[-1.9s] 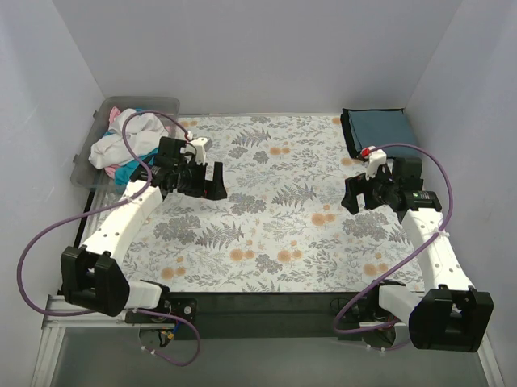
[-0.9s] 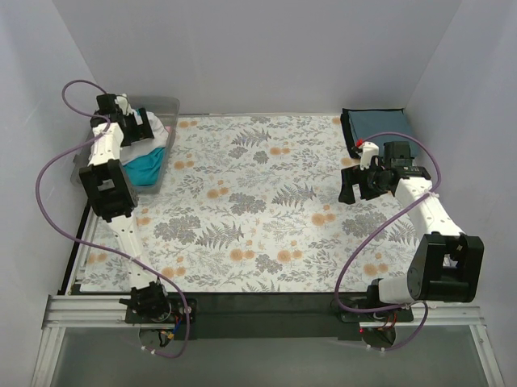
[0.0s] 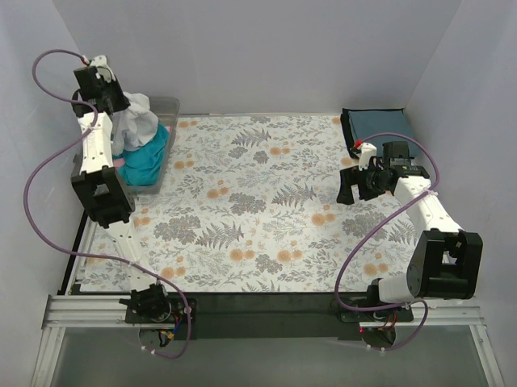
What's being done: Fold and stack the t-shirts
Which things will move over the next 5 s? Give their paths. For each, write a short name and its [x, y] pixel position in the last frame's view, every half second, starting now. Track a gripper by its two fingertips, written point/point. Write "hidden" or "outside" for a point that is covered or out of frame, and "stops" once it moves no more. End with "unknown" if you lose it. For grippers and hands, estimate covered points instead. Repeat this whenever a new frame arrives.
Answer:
white t-shirt: [129, 126] [188, 103] [248, 154] [275, 202] [275, 202] [275, 200] [275, 198] [267, 196] [272, 205] stops
robot's left gripper: [127, 100]/[128, 100] [163, 34]/[165, 34] [183, 121]/[201, 121] [215, 186]/[227, 194] [207, 226]/[222, 235] [198, 219]/[218, 220] [214, 222]/[221, 222] [197, 203]/[198, 203] [188, 205]/[189, 206] [192, 205]/[195, 206] [192, 199]/[200, 202]
robot's right gripper: [338, 200]/[358, 193] [337, 199]/[357, 192] [338, 198]/[359, 190] [341, 207]/[361, 199] [306, 229]/[315, 217] [284, 258]/[288, 243] [292, 241]/[292, 241] [314, 224]/[314, 224] [331, 225]/[331, 225] [329, 196]/[334, 190] [303, 210]/[306, 202]

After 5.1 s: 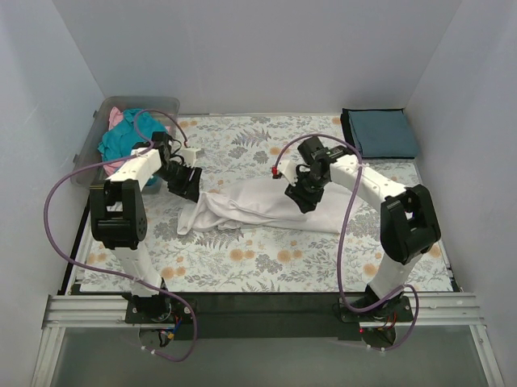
white t-shirt: [275, 205] [275, 205] [275, 205] [279, 204] [279, 204] [279, 204] [280, 204] [280, 204] [281, 203] [279, 190] [272, 143]
robot's left gripper: [191, 199]/[200, 202] [184, 203]/[197, 205] [184, 201]/[198, 203] [178, 229]/[187, 236] [178, 231]/[185, 242] [186, 228]/[191, 240] [185, 232]/[189, 246] [183, 234]/[187, 247] [189, 243]/[191, 254] [189, 199]/[190, 200] [171, 112]/[173, 113]
robot's right gripper: [302, 212]/[306, 203] [301, 220]/[302, 216] [304, 208]/[304, 208] [317, 187]/[317, 187] [315, 189]/[315, 189] [318, 186]/[318, 186] [319, 187]/[319, 187] [318, 186]/[318, 186] [319, 186]/[319, 186] [328, 166]/[328, 166] [366, 87]/[366, 87]

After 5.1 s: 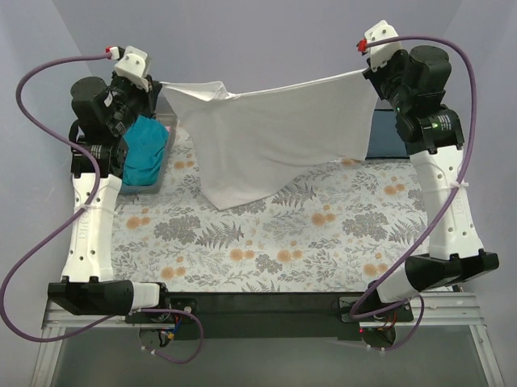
white t-shirt: [271, 133] [281, 117] [287, 134] [280, 205] [267, 243] [267, 231] [268, 219] [268, 219] [272, 225] [275, 231] [275, 234]
robot's left gripper: [159, 82]/[160, 83] [144, 67]/[146, 68] [45, 73]/[50, 74] [117, 105]/[119, 106] [185, 163]/[186, 164] [196, 156]/[198, 157] [202, 149]/[203, 150] [199, 155]/[201, 155] [211, 189]/[212, 190] [215, 225]/[216, 226] [209, 213]/[218, 218]
robot's right gripper: [382, 65]/[382, 65] [406, 45]/[406, 45] [515, 39]/[515, 39] [402, 83]/[402, 83] [335, 151]/[335, 151] [324, 144]/[324, 144] [333, 137]/[333, 137] [332, 138]/[332, 138] [343, 142]/[343, 142] [342, 161]/[342, 161] [344, 170]/[344, 170]

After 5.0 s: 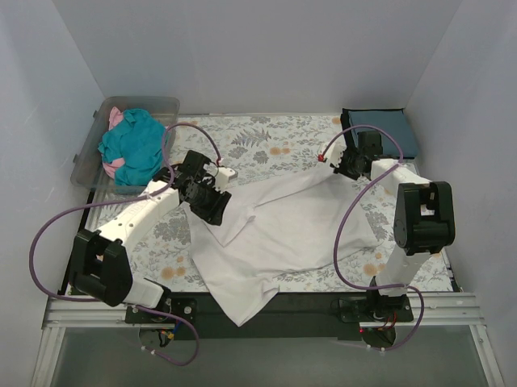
white t-shirt: [275, 234] [275, 234] [271, 231] [260, 219] [252, 211] stops
robot's left gripper: [212, 217]/[220, 223] [205, 211]/[214, 217] [199, 218]/[207, 221] [189, 192]/[196, 194] [185, 176]/[195, 178] [185, 218]/[195, 221] [187, 224]/[198, 229] [186, 227]/[196, 232] [185, 227]/[196, 232] [185, 230]/[195, 234] [183, 229]/[192, 234]
robot's right gripper: [343, 169]/[343, 169] [346, 177]/[350, 162] [337, 181]/[340, 170] [334, 186]/[338, 175] [336, 189]/[339, 182] [338, 246]/[341, 239] [334, 256]/[338, 251] [337, 257]/[341, 253] [337, 256]/[342, 252] [337, 251]/[337, 251] [347, 245]/[347, 245]

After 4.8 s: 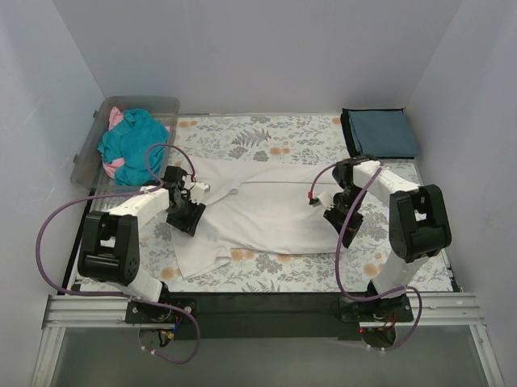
robot's left gripper: [183, 229]/[193, 234] [182, 233]/[191, 238] [185, 232]/[193, 238] [184, 243]/[192, 248] [202, 184]/[212, 187] [202, 189]/[213, 192] [202, 192]/[212, 195] [200, 194]/[211, 197] [199, 194]/[209, 197] [198, 194]/[208, 197] [194, 197]/[204, 200]
robot's right gripper: [346, 247]/[346, 247] [352, 252]/[354, 250] [332, 237]/[334, 236] [333, 225]/[335, 223] [331, 171]/[334, 168] [334, 180]/[339, 175] [335, 184]/[341, 178] [339, 177]/[345, 176] [336, 181]/[342, 180] [337, 183]/[341, 182] [338, 184]/[339, 183]

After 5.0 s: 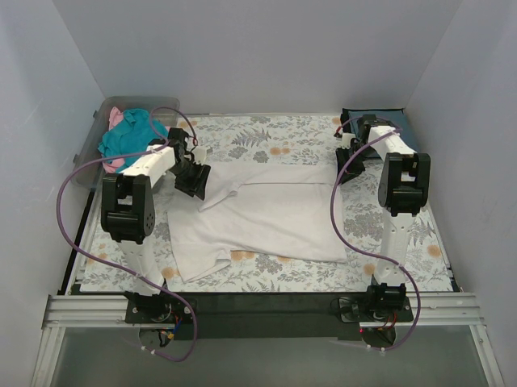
robot's left gripper: [194, 196]/[204, 199] [194, 208]/[205, 211] [200, 208]/[209, 210] [199, 208]/[206, 209] [202, 209]/[208, 211] [199, 203]/[201, 203] [197, 193]/[198, 194] [188, 186]/[190, 186] [183, 187]/[185, 188] [182, 202]/[184, 202] [183, 166]/[192, 169]
robot's right gripper: [337, 184]/[339, 184] [338, 183]/[338, 183] [338, 183]/[338, 183] [338, 184]/[338, 184] [338, 184]/[338, 184] [338, 183]/[338, 183] [340, 180]/[340, 180] [340, 183]/[340, 183] [340, 193]/[340, 193] [340, 199]/[340, 199] [338, 171]/[340, 171]

